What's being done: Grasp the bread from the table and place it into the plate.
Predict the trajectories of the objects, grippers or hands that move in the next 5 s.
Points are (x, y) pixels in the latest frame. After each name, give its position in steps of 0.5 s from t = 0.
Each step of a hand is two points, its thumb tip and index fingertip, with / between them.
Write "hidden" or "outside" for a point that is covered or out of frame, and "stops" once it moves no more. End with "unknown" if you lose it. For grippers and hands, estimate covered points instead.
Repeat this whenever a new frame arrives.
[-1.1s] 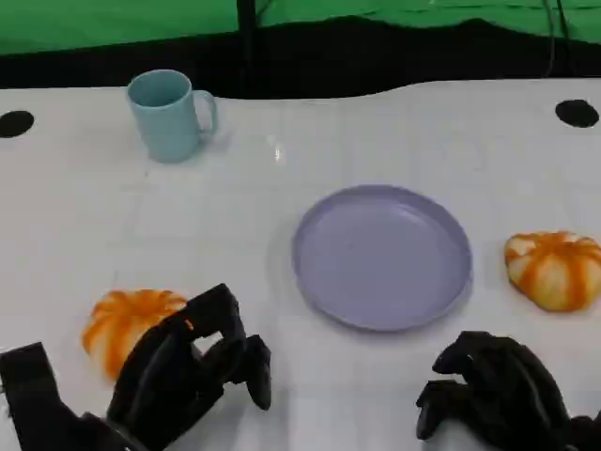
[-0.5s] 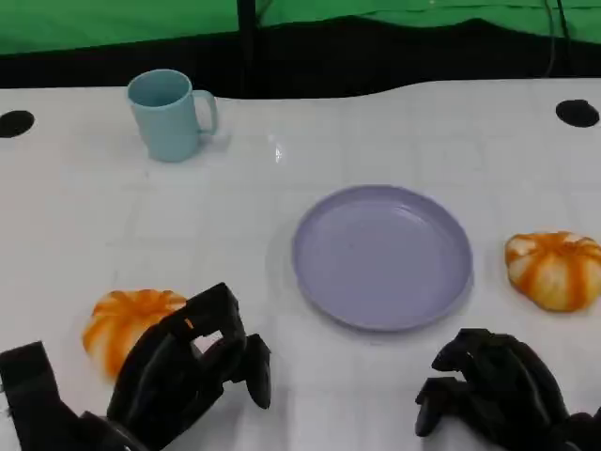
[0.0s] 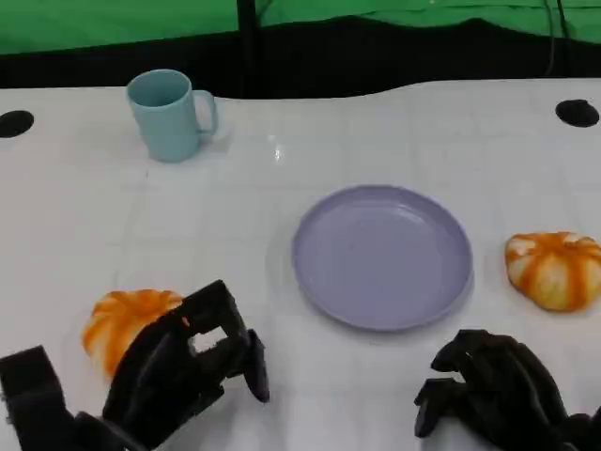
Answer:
orange-striped bread roll: (138, 334) (138, 334) (138, 334) (138, 334) (138, 334) (140, 327) (145, 312) (151, 297) (176, 265) (243, 219) (299, 208)
left black robot hand: (265, 401)/(245, 358) (250, 368)/(265, 297) (212, 361)/(238, 264) (169, 376)/(198, 261) (153, 377)/(180, 281) (147, 368)/(169, 291) (154, 348)/(169, 282) (173, 330)/(173, 266) (203, 298)/(200, 231) (267, 255)/(268, 185) (320, 244)/(326, 176)

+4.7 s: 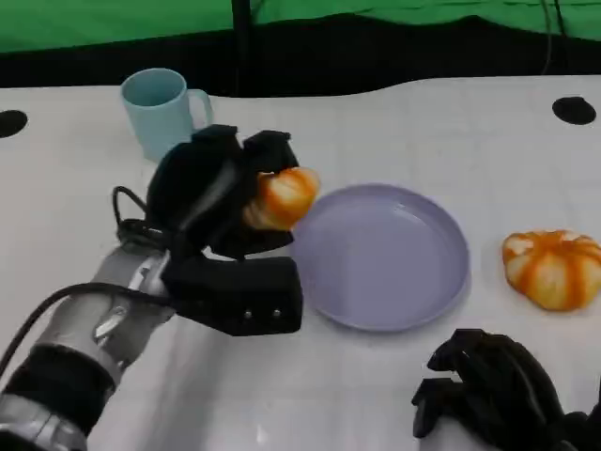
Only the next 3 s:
orange-striped bread roll: (269, 200) (319, 213) (369, 226) (377, 247) (380, 256) stops
left black robot hand: (292, 238)/(295, 166) (339, 248)/(347, 182) (385, 258)/(399, 198) (375, 265)/(394, 195) (354, 286)/(366, 217) (325, 316)/(324, 256) (296, 346)/(283, 295)

